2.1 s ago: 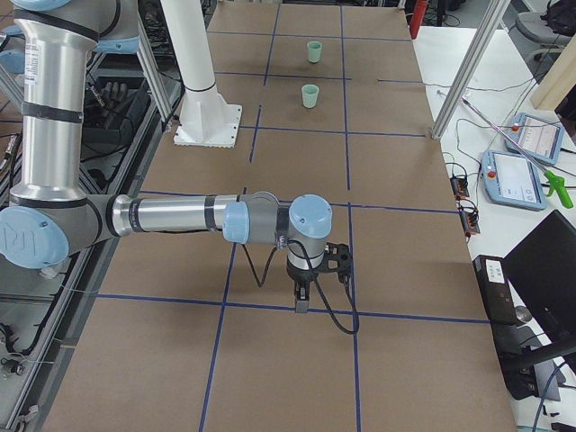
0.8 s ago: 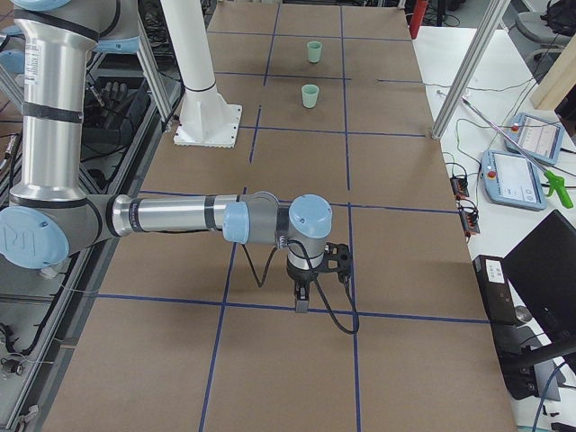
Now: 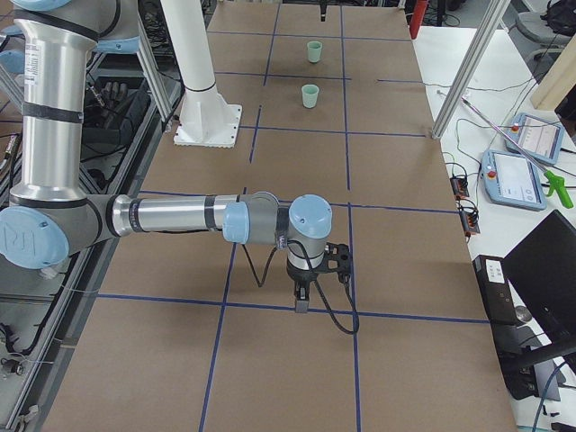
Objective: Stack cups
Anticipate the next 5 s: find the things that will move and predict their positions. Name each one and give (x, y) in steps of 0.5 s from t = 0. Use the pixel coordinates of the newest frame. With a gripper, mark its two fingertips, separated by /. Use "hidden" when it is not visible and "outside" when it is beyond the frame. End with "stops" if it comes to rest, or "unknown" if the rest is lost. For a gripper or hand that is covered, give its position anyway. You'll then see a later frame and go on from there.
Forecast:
pale green cup: (314, 51) (314, 51) (314, 51) (314, 51) (314, 51) (316, 50) (318, 63) (319, 72) (317, 75) (316, 78) (312, 85)
robot's left gripper: (323, 19)/(322, 25) (320, 33)/(321, 40) (316, 40)/(316, 47) (314, 48)/(314, 48) (314, 47)/(314, 47) (315, 45)/(315, 45) (323, 54)/(323, 54) (313, 70)/(313, 71) stops

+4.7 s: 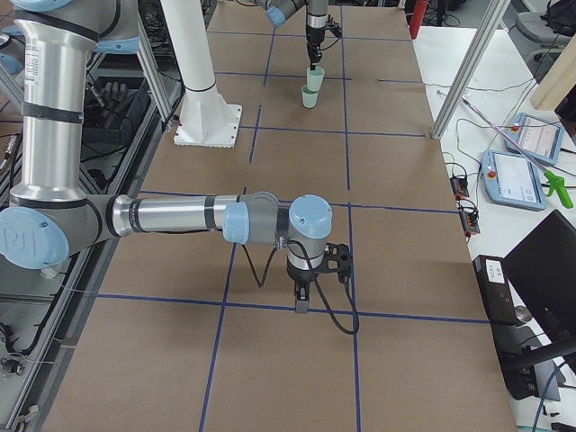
pale green cup: (315, 79) (311, 88) stops
robot's left gripper: (312, 73)/(312, 73) (311, 74)/(312, 74) (310, 66)/(315, 73) (319, 47)/(321, 56) (326, 11)/(323, 20) outside outside stops

